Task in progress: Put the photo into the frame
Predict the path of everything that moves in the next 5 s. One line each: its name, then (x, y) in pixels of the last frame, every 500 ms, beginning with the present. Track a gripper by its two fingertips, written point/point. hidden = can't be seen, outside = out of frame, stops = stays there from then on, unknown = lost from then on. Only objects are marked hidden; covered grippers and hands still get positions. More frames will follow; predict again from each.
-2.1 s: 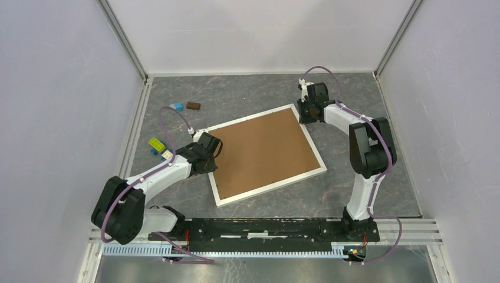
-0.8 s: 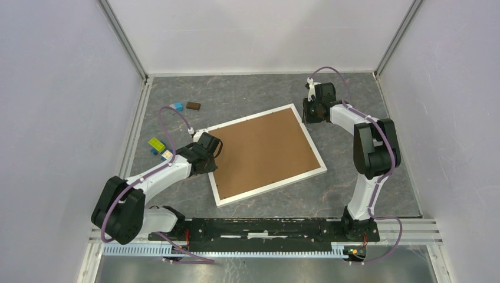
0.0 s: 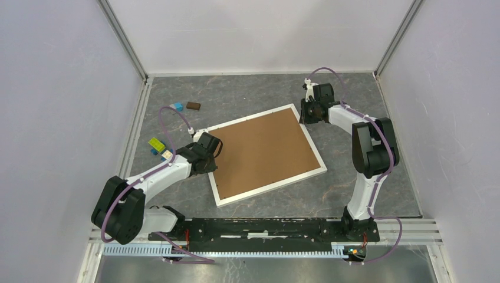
white picture frame with brown backing: (259, 152) (259, 152) (259, 152) (259, 152) (259, 152) (259, 152) (259, 152) (265, 149) (271, 147) (274, 145) (274, 143)
robot's left gripper: (207, 168)/(210, 167) (207, 168)/(210, 167) (207, 168)/(210, 167) (207, 168)/(210, 167) (207, 168)/(210, 167) (207, 168)/(210, 167) (208, 168)/(211, 167) (214, 157)/(219, 155) (224, 128)/(242, 121) (242, 184)/(262, 182) (244, 186)/(262, 180)
robot's right gripper: (300, 121)/(303, 121) (300, 121)/(302, 121) (299, 122)/(301, 121) (298, 122)/(301, 121) (296, 125)/(299, 124) (279, 131)/(284, 127) (306, 139)/(323, 138) (311, 155)/(322, 156) (310, 161)/(328, 163) (299, 105)/(316, 105) (300, 117)/(314, 118)

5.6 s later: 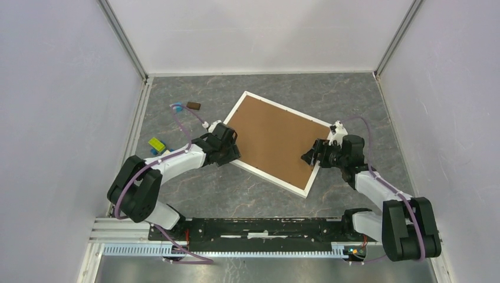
white picture frame with brown backing: (274, 141) (275, 142) (276, 142) (274, 151) (270, 154) stops
robot's left gripper: (228, 160)/(239, 156) (230, 172)/(246, 164) (234, 165)/(249, 158) (226, 157)/(233, 154) (223, 154)/(227, 153) stops
robot's right gripper: (302, 156)/(316, 156) (309, 107)/(324, 110) (309, 119)/(322, 122) (311, 149)/(325, 151) (308, 161)/(323, 162) (318, 147)/(325, 146) (318, 153)/(322, 152) (317, 156)/(320, 155) (316, 156)/(318, 155) (315, 156)/(316, 156) (301, 157)/(303, 156)

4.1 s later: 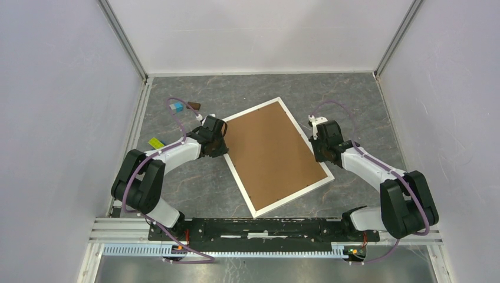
robot's right gripper: (316, 156)/(317, 155) (312, 156)/(314, 155) (301, 158)/(304, 156) (315, 154)/(318, 153) (316, 156)/(316, 156) (316, 157)/(316, 157) (313, 155)/(313, 155) (309, 153)/(309, 153) (317, 153)/(317, 153) stops

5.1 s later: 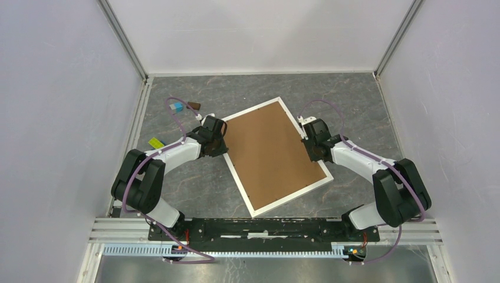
robot's right gripper: (315, 155)/(315, 155) (315, 155)/(315, 155) (314, 156)/(314, 156) (313, 158)/(313, 158) (302, 140)/(305, 139) (303, 130)/(303, 130) (302, 132)/(302, 132) (303, 134)/(303, 134) (302, 134)/(302, 134) stops

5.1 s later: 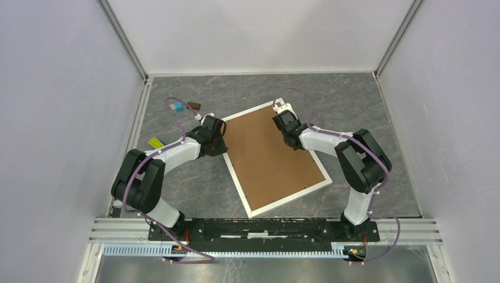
robot's right gripper: (300, 137)/(300, 137) (291, 141)/(291, 141) (294, 126)/(295, 126) (291, 112)/(291, 112) (289, 111)/(289, 111) (290, 110)/(292, 110) stops

